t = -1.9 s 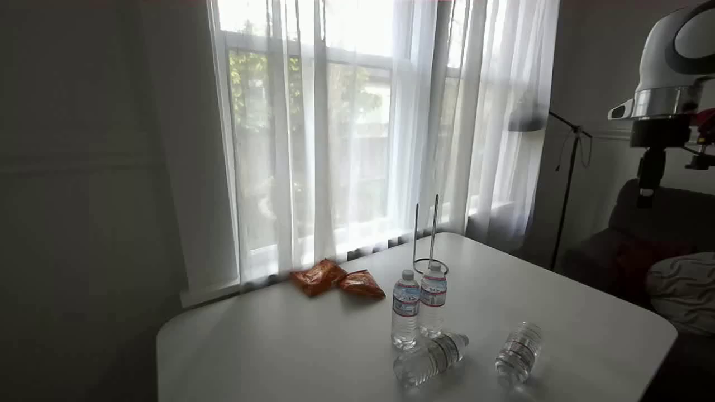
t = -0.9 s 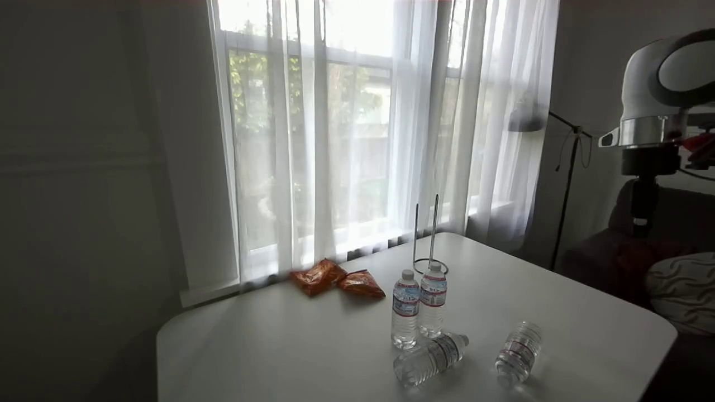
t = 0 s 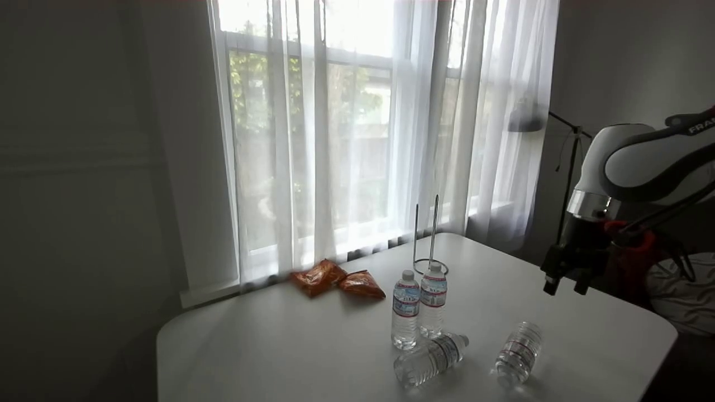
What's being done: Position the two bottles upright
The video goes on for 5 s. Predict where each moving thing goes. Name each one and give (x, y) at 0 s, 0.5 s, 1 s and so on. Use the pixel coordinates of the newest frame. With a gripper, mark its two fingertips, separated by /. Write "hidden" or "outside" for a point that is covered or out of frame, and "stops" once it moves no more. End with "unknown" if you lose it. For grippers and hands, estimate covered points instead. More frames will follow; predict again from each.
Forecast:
clear plastic water bottle: (518, 354) (518, 354) (518, 354) (518, 354) (518, 354) (518, 354) (518, 354) (518, 354) (515, 352) (512, 350) (519, 339)
gripper: (579, 292)/(550, 293) (579, 292)/(550, 292) (574, 301)/(539, 306) (567, 320)/(524, 322) (558, 324)/(516, 324) (564, 346)/(519, 341) (547, 357)/(502, 347) (535, 362)/(491, 350) (530, 371)/(486, 358) (523, 374)/(490, 363) (519, 363)/(498, 355)

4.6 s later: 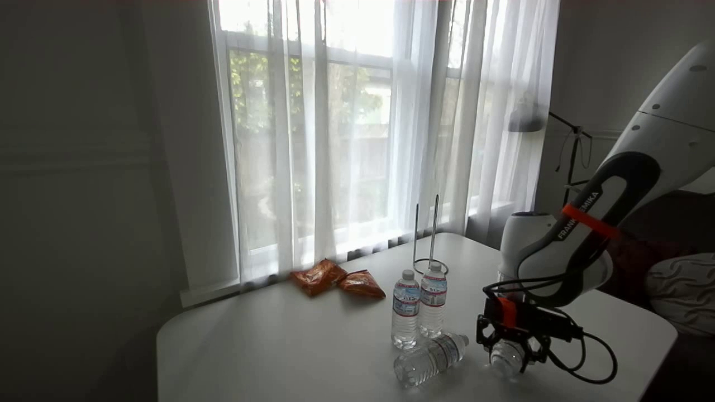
clear plastic water bottle: (512, 349) (521, 336) (531, 323) (538, 313) (544, 315) (549, 320) (550, 319) (547, 317) (539, 313) (534, 309) (533, 307)
gripper: (521, 372)/(492, 362) (520, 360)/(500, 352) (533, 345)/(514, 336) (544, 334)/(524, 323) (548, 338)/(528, 327) (559, 337)/(539, 325) (561, 329)/(541, 315) (554, 324)/(536, 309) (545, 317)/(529, 302) (538, 310)/(523, 296) (546, 316)/(518, 289)

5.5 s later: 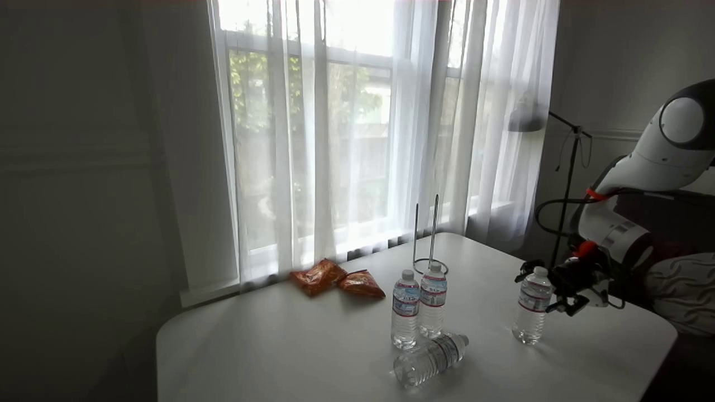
gripper: (550, 311)/(520, 284) (560, 295)/(524, 272) (570, 276)/(529, 259) (544, 280)/(502, 263) (528, 303)/(488, 283) (523, 318)/(482, 298) (502, 334)/(463, 314) (483, 344)/(447, 322) (474, 354)/(438, 332) (465, 357)/(439, 342) (460, 352)/(442, 341)

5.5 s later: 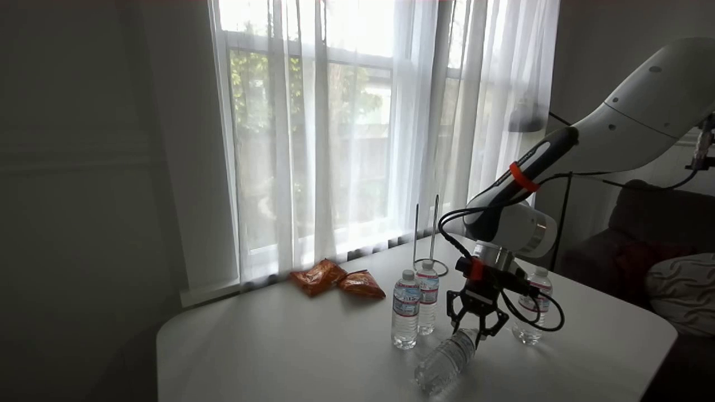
clear plastic water bottle: (448, 361) (468, 356) (477, 345) (486, 336) (496, 327) (495, 324) (493, 321) (497, 316) stops
gripper: (474, 349)/(456, 340) (492, 338)/(472, 331) (500, 322)/(479, 317) (505, 310)/(485, 306) (513, 299)/(492, 298) (515, 304)/(494, 303) (508, 293)/(488, 292) (511, 285)/(491, 284) (513, 286)/(493, 287) (515, 294)/(490, 295) (522, 278)/(480, 277)

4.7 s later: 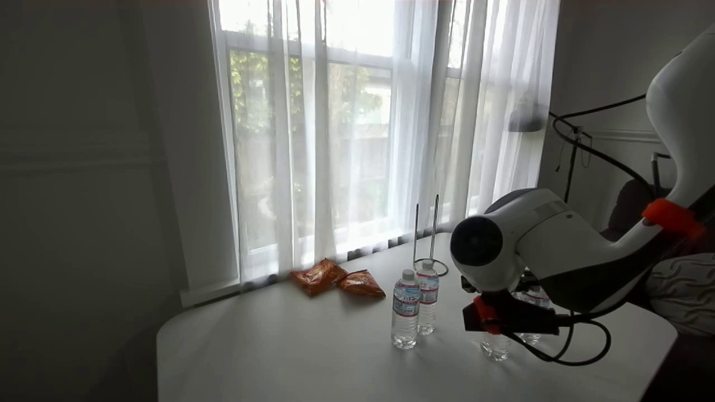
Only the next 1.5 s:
gripper: (519, 289)/(484, 290) (522, 265)/(481, 265) (518, 242)/(478, 247) (530, 240)/(495, 250)

